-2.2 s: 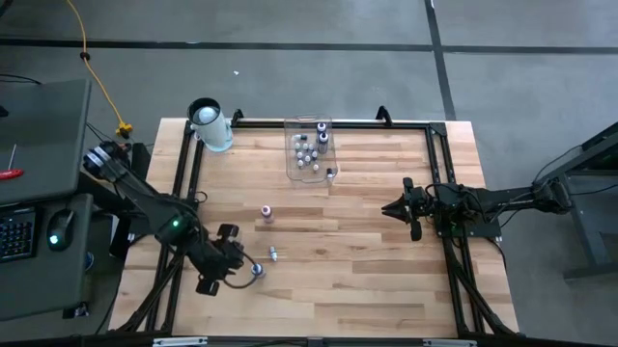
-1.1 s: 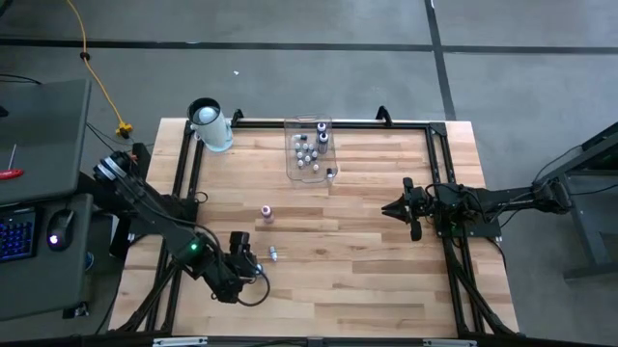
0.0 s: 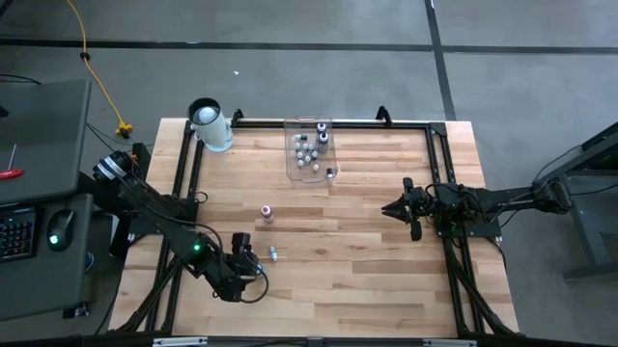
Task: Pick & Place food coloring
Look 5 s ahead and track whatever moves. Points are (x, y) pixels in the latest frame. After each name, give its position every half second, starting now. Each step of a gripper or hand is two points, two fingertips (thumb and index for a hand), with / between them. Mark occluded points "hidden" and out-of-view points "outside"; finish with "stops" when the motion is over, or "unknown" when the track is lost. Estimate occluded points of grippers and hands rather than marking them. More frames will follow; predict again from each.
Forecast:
large blue food coloring bottle: (258, 271) (258, 271) (257, 271) (257, 271) (268, 248) (279, 189) (290, 146) (299, 123) (304, 118) (309, 123) (312, 128)
black handheld camera: hidden hidden hidden hidden hidden hidden hidden (265, 330) (270, 326) (279, 321) (284, 318)
hand on the left: outside outside outside outside outside outside outside (254, 344)/(250, 339) (260, 340)/(255, 334) (269, 332)/(264, 326) (276, 327)/(270, 320)
robot's left gripper: (258, 260)/(254, 279) (257, 264)/(255, 275) (257, 265)/(256, 273) (257, 266)/(255, 273) (266, 249)/(265, 257) (284, 181)/(286, 188) (292, 141)/(296, 147) (297, 112)/(300, 118) (303, 117)/(305, 123) (311, 120)/(313, 125) (312, 124)/(314, 130)

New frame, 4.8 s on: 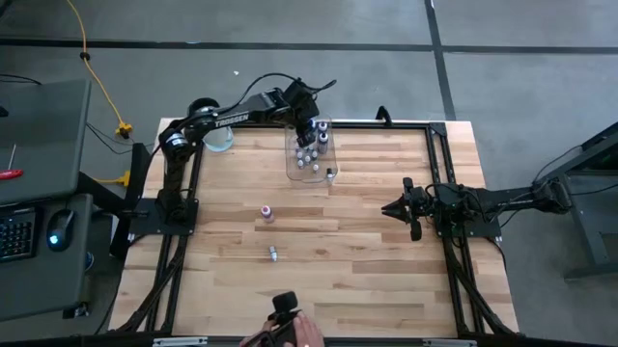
robot's left gripper: (311, 124)/(313, 129) (312, 127)/(314, 132) (312, 125)/(315, 133) (310, 121)/(313, 129) (300, 117)/(303, 126) (285, 155)/(285, 165) (279, 202)/(271, 211) (279, 239)/(268, 243) (276, 256)/(264, 259) (280, 257)/(264, 261) (281, 258)/(266, 261)

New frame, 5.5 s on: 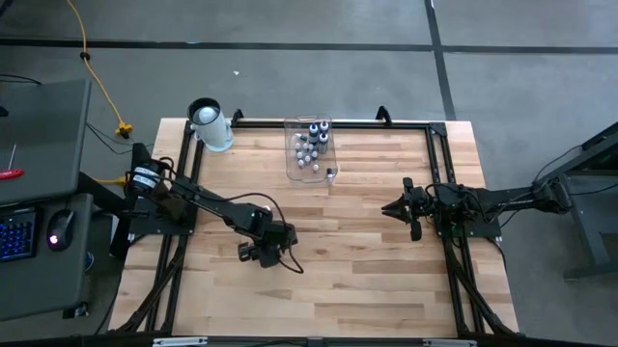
small teal food coloring bottle: hidden hidden hidden hidden hidden (304, 246) (316, 212) (318, 167) (305, 147) (298, 147) (296, 149)
robot's left gripper: (282, 254)/(268, 258) (281, 254)/(268, 258) (278, 257)/(270, 259) (276, 257)/(271, 258) (280, 258)/(277, 259) (300, 253)/(298, 255) (319, 222)/(318, 224) (322, 165)/(321, 168) (305, 148)/(305, 150) (299, 147)/(300, 149) (299, 149)/(300, 151)

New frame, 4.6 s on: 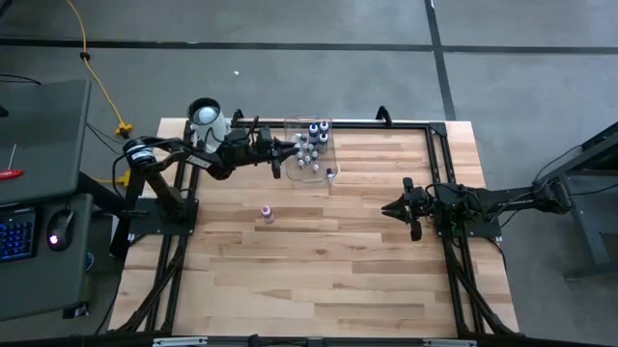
small teal food coloring bottle: (296, 147) (296, 149) (295, 152) (295, 155) (296, 156) (295, 168) (295, 175) stops
robot's left gripper: (299, 147)/(299, 149) (298, 150)/(299, 152) (296, 153)/(297, 155) (297, 156)/(297, 158) (296, 155)/(298, 160) (297, 153)/(299, 159) (295, 147)/(295, 153) (276, 168)/(274, 176) (260, 178)/(259, 186) (258, 196)/(256, 204) (264, 192)/(261, 210)

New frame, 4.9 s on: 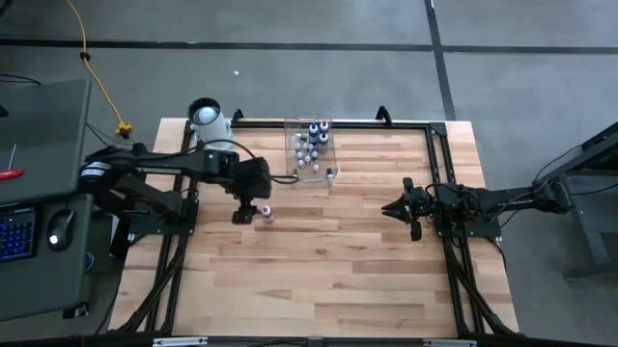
pink food coloring bottle: (267, 214) (267, 214) (267, 214) (267, 214) (267, 214) (269, 208) (271, 197) (273, 171) (292, 146) (302, 150) (306, 160)
robot's left gripper: (263, 197)/(260, 213) (266, 198)/(262, 216) (270, 202)/(266, 220) (271, 203)/(267, 220) (270, 206)/(267, 217) (269, 208)/(268, 214) (273, 197)/(272, 203) (274, 176)/(272, 183) (290, 133)/(291, 140) (305, 141)/(305, 148) (308, 157)/(307, 163)

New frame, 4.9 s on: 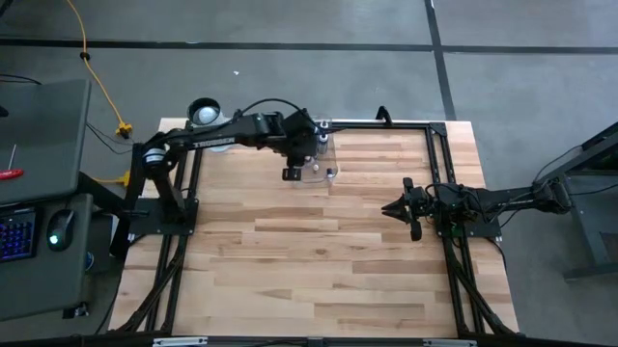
robot's left gripper: (308, 155)/(307, 161) (307, 165)/(306, 171) (309, 168)/(308, 174) (310, 169)/(309, 175) (309, 164)/(308, 173) (310, 165)/(308, 177) (311, 162)/(309, 178) (314, 148)/(312, 167) (309, 154)/(304, 176) (269, 211)/(268, 212) (261, 219)/(260, 219)

